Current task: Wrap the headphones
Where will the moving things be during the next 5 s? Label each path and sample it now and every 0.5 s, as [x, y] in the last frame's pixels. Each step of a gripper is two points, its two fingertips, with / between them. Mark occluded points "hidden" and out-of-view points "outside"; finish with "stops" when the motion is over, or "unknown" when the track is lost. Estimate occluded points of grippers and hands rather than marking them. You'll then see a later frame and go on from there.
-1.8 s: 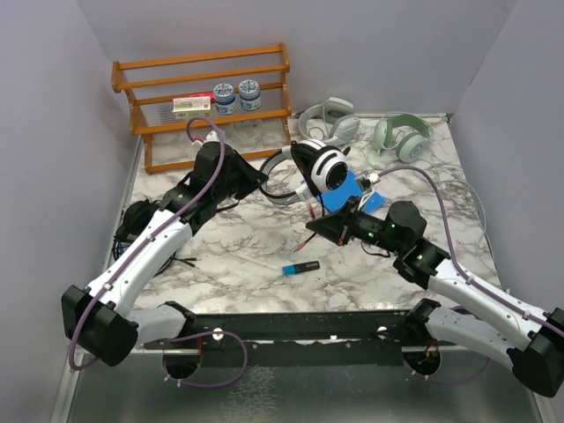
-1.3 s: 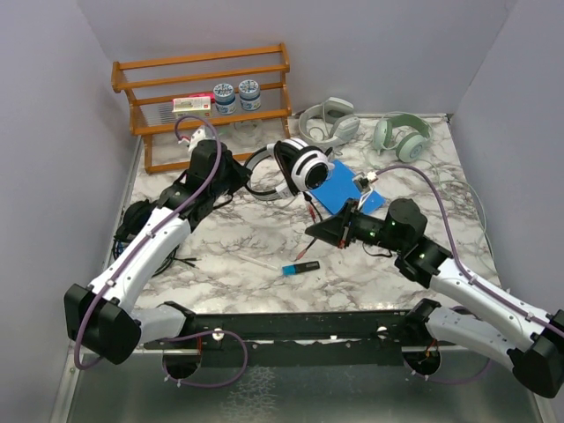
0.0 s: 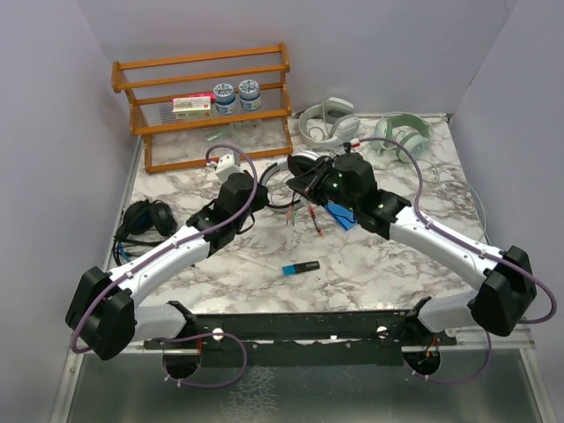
black and white headphones: [295, 181] [296, 213] [299, 226] [304, 226] [309, 227] [311, 228] [309, 229] [292, 214] [248, 200] [211, 192] [203, 181]
robot's left gripper: [265, 190]/[267, 189] [267, 218]/[269, 217] [276, 227]/[278, 227] [281, 216]/[284, 217] [285, 213]/[287, 213] [288, 213]/[290, 213] [285, 215]/[287, 215] [264, 206]/[266, 205] [215, 199]/[217, 198] [179, 207]/[180, 205] [172, 201]/[173, 199]
robot's right gripper: [290, 182]/[291, 183] [295, 214]/[298, 215] [298, 224]/[301, 226] [301, 233]/[304, 235] [301, 230]/[311, 233] [302, 228]/[312, 230] [296, 229]/[304, 228] [300, 203]/[312, 198] [313, 196]/[327, 191] [323, 198]/[337, 193] [322, 202]/[337, 197]

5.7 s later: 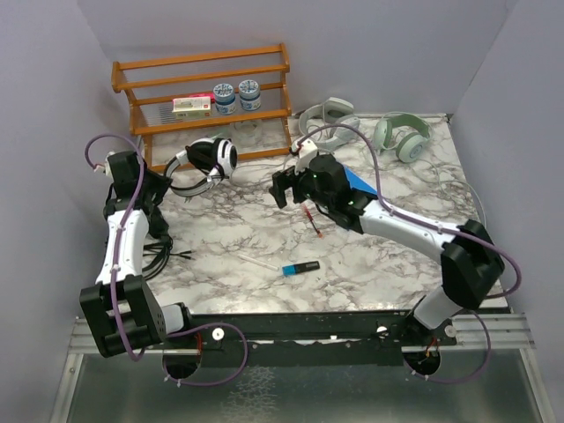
black and white headphones: [202, 166] [189, 153] [187, 153] [189, 159] [211, 174] [214, 189] [215, 194] stops
red pen: [313, 220] [313, 220] [313, 220] [313, 220] [333, 237] stops
robot's left gripper: [169, 181]/[170, 179] [159, 173]/[160, 170] [158, 173]/[159, 170] [160, 178]/[161, 176] [180, 189]/[181, 187] [180, 206]/[185, 198] [164, 180]/[183, 158] [200, 198]/[227, 184] [203, 200]/[230, 191] [196, 203]/[225, 195] [193, 203]/[222, 193]
robot's right gripper: [271, 190]/[296, 175] [256, 178]/[270, 167] [263, 178]/[263, 178] [281, 188]/[281, 188] [333, 203]/[333, 203] [331, 188]/[338, 187] [345, 181]/[358, 180] [375, 161]/[405, 169] [365, 139]/[391, 152] [330, 135]/[354, 148] [330, 134]/[347, 147]

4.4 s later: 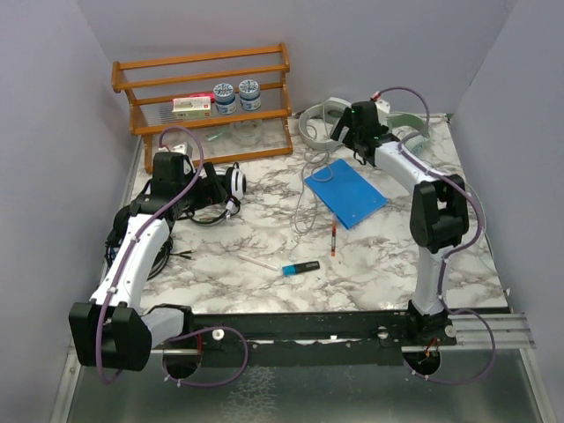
light grey headphones: [329, 123] [329, 123] [333, 128] [359, 123] [423, 91] [364, 185] [343, 206] [321, 207] [321, 208] [322, 209] [321, 212]
robot's left gripper: [197, 202]/[226, 194] [193, 203]/[222, 194] [193, 201]/[222, 191] [217, 202]/[243, 194] [252, 199]/[278, 196] [282, 225]/[306, 221] [286, 241]/[309, 231] [293, 249]/[316, 234] [296, 256]/[314, 236] [306, 251]/[313, 238] [280, 222]/[282, 221]
robot's right gripper: [338, 134]/[362, 147] [330, 135]/[348, 147] [331, 141]/[339, 149] [370, 141]/[379, 146] [444, 106]/[454, 114] [381, 200]/[388, 205] [360, 219]/[368, 226] [349, 200]/[371, 208] [350, 204]/[375, 204] [353, 202]/[379, 201] [351, 201]/[377, 198]

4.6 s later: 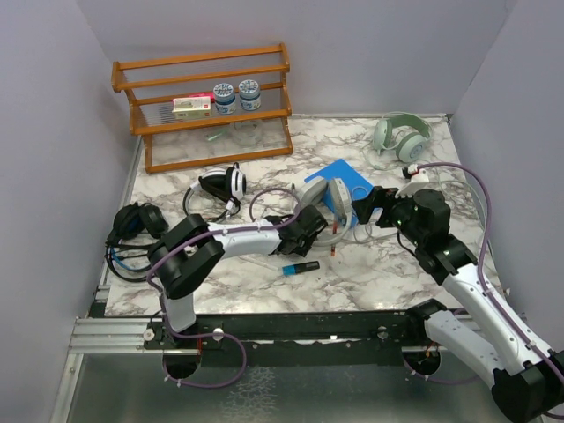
light grey headphones: [323, 209] [320, 213] [318, 217] [316, 221] [317, 227] [318, 230] [319, 231] [323, 234] [325, 232] [314, 203] [317, 191]
robot's left gripper: [308, 245]/[312, 238] [273, 212]/[275, 212] [266, 194]/[268, 195] [278, 201]/[280, 203] [284, 206]/[286, 207] [283, 208]/[285, 209] [285, 208]/[287, 209] [291, 210]/[293, 211] [294, 211]/[295, 213] [267, 194]/[270, 194] [273, 185]/[275, 185]
robot's right gripper: [353, 202]/[379, 201] [348, 198]/[373, 192] [338, 178]/[352, 168] [321, 173]/[341, 173] [316, 178]/[323, 193] [331, 172]/[331, 174] [317, 178]/[328, 201] [311, 180]/[314, 201] [330, 153]/[331, 153] [411, 146]/[412, 146] [419, 171]/[419, 172]

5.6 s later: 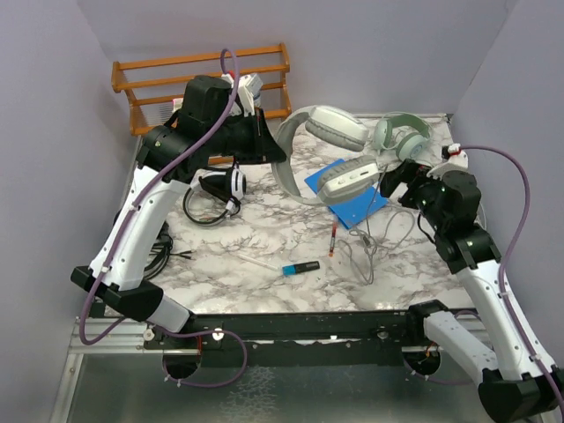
light grey headphones: [326, 155] [327, 109] [313, 71] [304, 66] [297, 59] [287, 55] [285, 58] [254, 55] [228, 69] [275, 124] [311, 150]
robot's left gripper: [283, 156]/[285, 156] [281, 114]/[282, 114] [279, 91]/[280, 91] [267, 82]/[268, 81] [261, 78]/[262, 77] [257, 78]/[258, 76] [257, 83]/[258, 81] [221, 86]/[222, 84] [200, 101]/[201, 98] [240, 153]/[241, 151] [282, 166]/[284, 165]
robot's right gripper: [380, 175]/[408, 182] [374, 190]/[398, 176] [362, 186]/[383, 166] [343, 192]/[352, 177] [340, 207]/[343, 187] [339, 206]/[347, 182] [320, 174]/[328, 165] [366, 197]/[366, 197] [378, 203]/[401, 211] [329, 186]/[351, 174] [332, 187]/[349, 181]

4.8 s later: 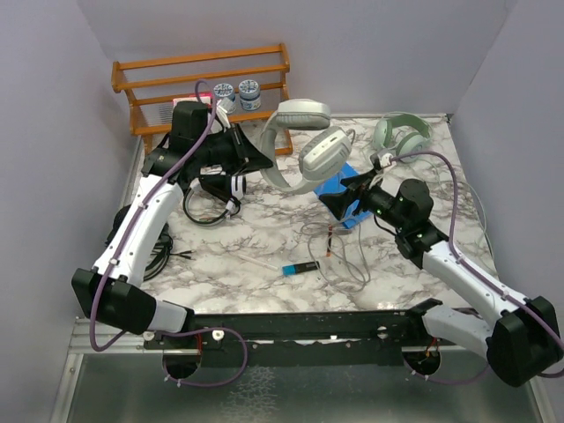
light grey headphones: [306, 145] [316, 156] [322, 175] [327, 194] [331, 213] [321, 222] [326, 229] [332, 243] [342, 237] [352, 230] [362, 223]
robot's left gripper: [269, 163]/[271, 162] [286, 168]/[288, 167] [294, 180]/[296, 179] [285, 194]/[287, 195] [293, 187]/[295, 189] [292, 183]/[294, 186] [304, 181]/[306, 184] [318, 200]/[318, 203] [319, 211]/[321, 214] [306, 211]/[308, 214] [322, 195]/[325, 197]
robot's right gripper: [321, 194]/[341, 179] [351, 182]/[364, 180] [369, 164]/[370, 163] [353, 140]/[354, 139] [338, 163]/[339, 159] [347, 169]/[349, 166] [344, 187]/[345, 185] [335, 183]/[336, 181] [348, 180]/[350, 179] [358, 176]/[358, 176] [342, 198]/[350, 192]

